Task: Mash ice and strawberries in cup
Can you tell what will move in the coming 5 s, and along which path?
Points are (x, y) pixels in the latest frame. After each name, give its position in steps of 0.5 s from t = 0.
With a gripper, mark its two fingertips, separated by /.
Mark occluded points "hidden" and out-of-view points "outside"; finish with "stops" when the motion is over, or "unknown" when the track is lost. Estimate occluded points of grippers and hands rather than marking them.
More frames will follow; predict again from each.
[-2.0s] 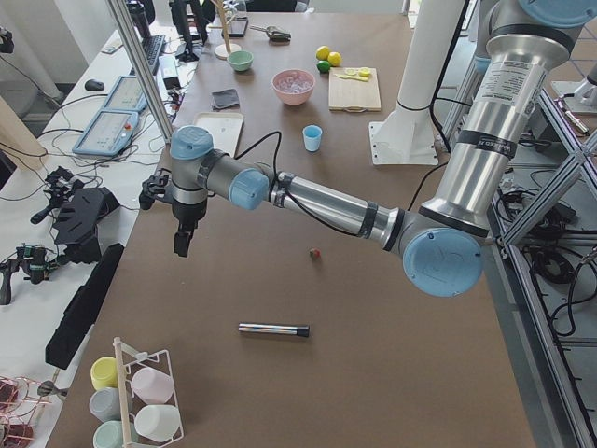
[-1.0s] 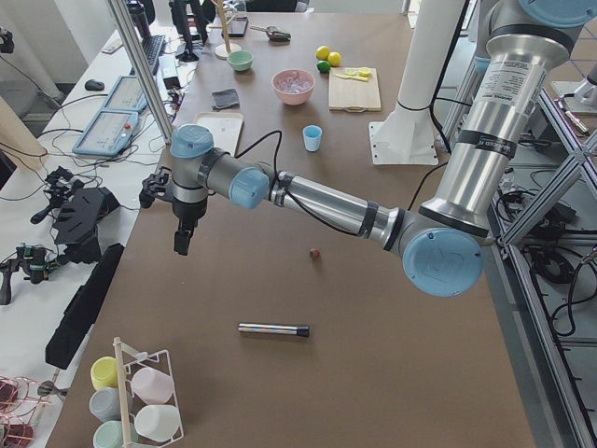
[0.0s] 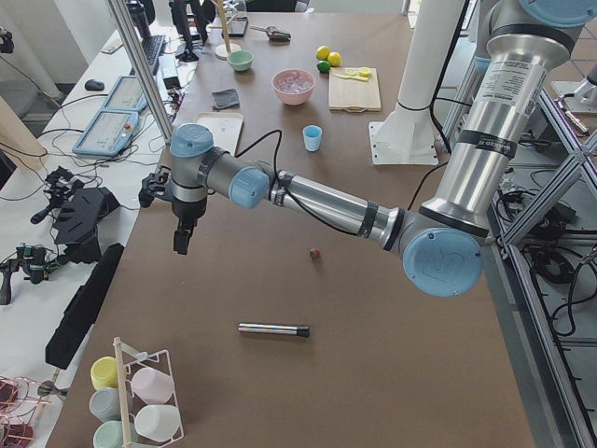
robot's left gripper: (183, 253)/(193, 227) (183, 253)/(192, 227) (181, 250)/(191, 224) (181, 244)/(191, 218) (182, 240)/(193, 215) (181, 225)/(193, 201) (179, 212)/(192, 190) (179, 210)/(193, 188) (181, 212)/(194, 190) stops
robot's right gripper: outside outside outside (268, 3)/outside (266, 21)/(265, 14) (272, 45)/(273, 35) (282, 63)/(283, 52) (290, 75)/(289, 64) (292, 82)/(290, 70) stops

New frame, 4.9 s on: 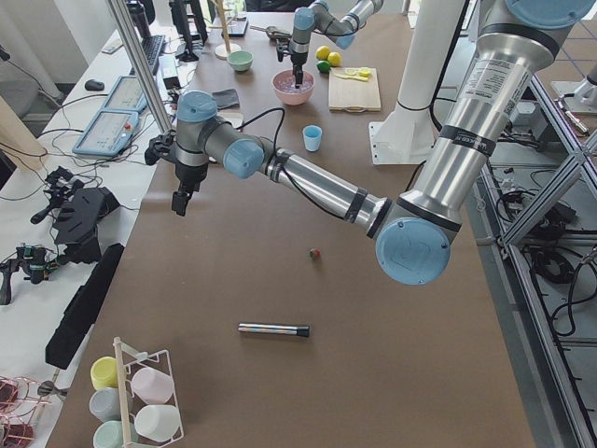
clear ice cube: (298, 89) (298, 89) (298, 89) (294, 83) (289, 75) (284, 70) (281, 66) (280, 66) (288, 82) (299, 99) (306, 112)
robot's left gripper: (181, 214)/(195, 192) (181, 215)/(194, 193) (180, 216)/(194, 193) (180, 215)/(193, 193) (180, 214)/(194, 191) (181, 210)/(194, 188) (181, 207)/(194, 185) (180, 206)/(194, 184) stops
robot's right gripper: (293, 85)/(291, 72) (294, 87)/(292, 75) (294, 86)/(293, 82) (290, 82)/(290, 78) (286, 75)/(286, 71) (284, 65)/(283, 62) (280, 61)/(279, 58) (275, 64)/(274, 61) (289, 83)/(287, 80) (304, 101)/(302, 98) (307, 111)/(305, 108)

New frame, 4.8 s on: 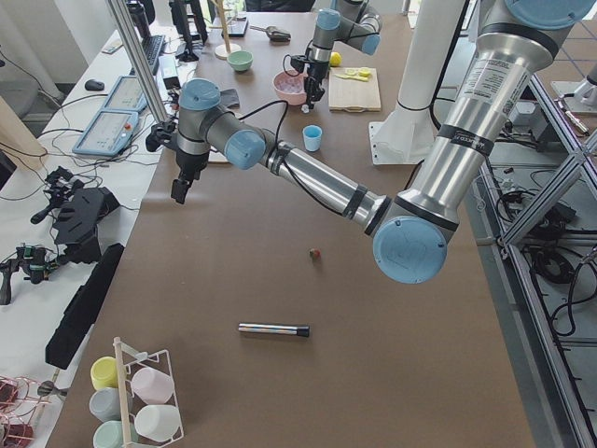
clear ice cube: (305, 108) (308, 118) (310, 125) hidden hidden hidden hidden hidden hidden hidden hidden
robot's left gripper: (180, 202)/(195, 180) (182, 201)/(196, 179) (183, 201)/(196, 179) (184, 201)/(197, 179) (187, 200)/(199, 178) (192, 201)/(204, 178) (195, 203)/(207, 179) (196, 204)/(207, 180) (194, 200)/(206, 176) (190, 195)/(203, 172) (189, 192)/(202, 169)
robot's right gripper: (307, 108)/(304, 105) (307, 117)/(304, 114) (310, 124)/(307, 121) (309, 124)/(306, 121) (310, 124)/(306, 120) (312, 117)/(302, 108) (290, 96)/(282, 87) (273, 71)/(269, 62) (276, 67)/(273, 58) (286, 78)/(283, 66) (293, 85)/(289, 73)

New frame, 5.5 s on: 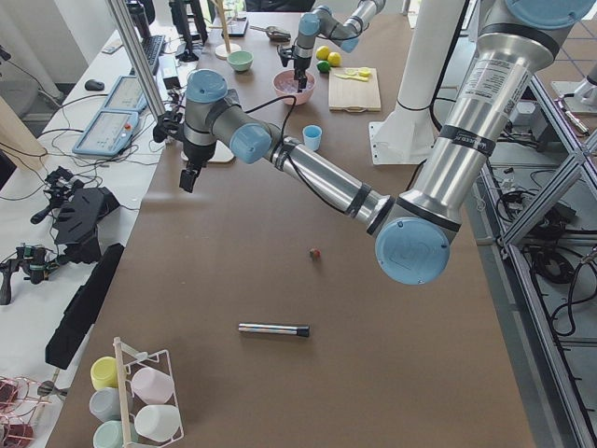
clear ice cube: (299, 91) (299, 91) (299, 91) (297, 87) (294, 82) (289, 75) (288, 75) (294, 88) (301, 101) (305, 110) (308, 115)
robot's right gripper: (296, 89)/(292, 77) (296, 90)/(292, 79) (295, 90)/(291, 81) (292, 87)/(291, 83) (289, 80)/(288, 77) (285, 69)/(285, 66) (280, 69)/(280, 66) (286, 78)/(285, 76) (294, 95)/(293, 92) (299, 110)/(297, 107) (302, 113)/(300, 111)

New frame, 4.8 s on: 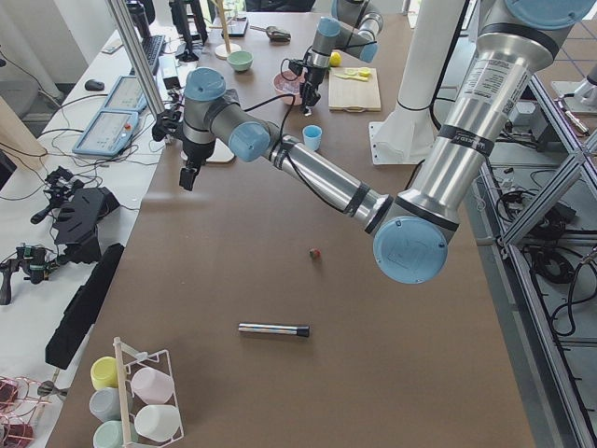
robot's right gripper: (301, 112)/(299, 109) (304, 115)/(302, 113) (303, 121)/(301, 119) (304, 124)/(302, 121) (308, 125)/(300, 118) (300, 113)/(290, 105) (286, 89)/(278, 82) (278, 71)/(273, 63) (275, 69)/(275, 60) (275, 77)/(277, 66) (279, 82)/(281, 72)

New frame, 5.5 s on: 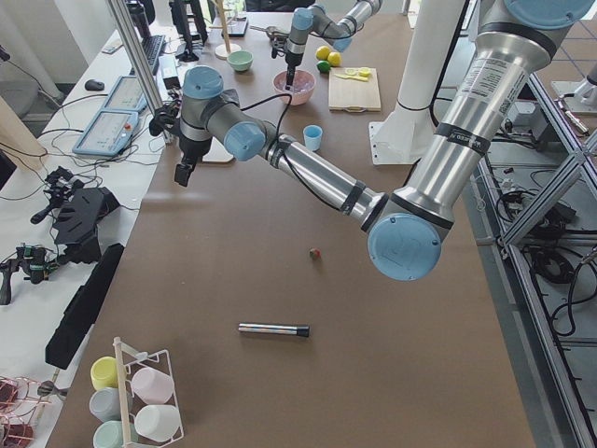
clear ice cube: (288, 89) (288, 89) (288, 89) (288, 89) (288, 89) (287, 85) (282, 77) (279, 75) (286, 89) (294, 104) (298, 112)
robot's right gripper: (285, 88)/(285, 78) (285, 88)/(286, 79) (284, 86)/(285, 77) (283, 86)/(284, 78) (284, 87)/(285, 82) (282, 84)/(283, 80) (281, 72)/(281, 69) (273, 69)/(273, 66) (278, 81)/(277, 79) (290, 98)/(289, 95) (300, 112)/(298, 109)

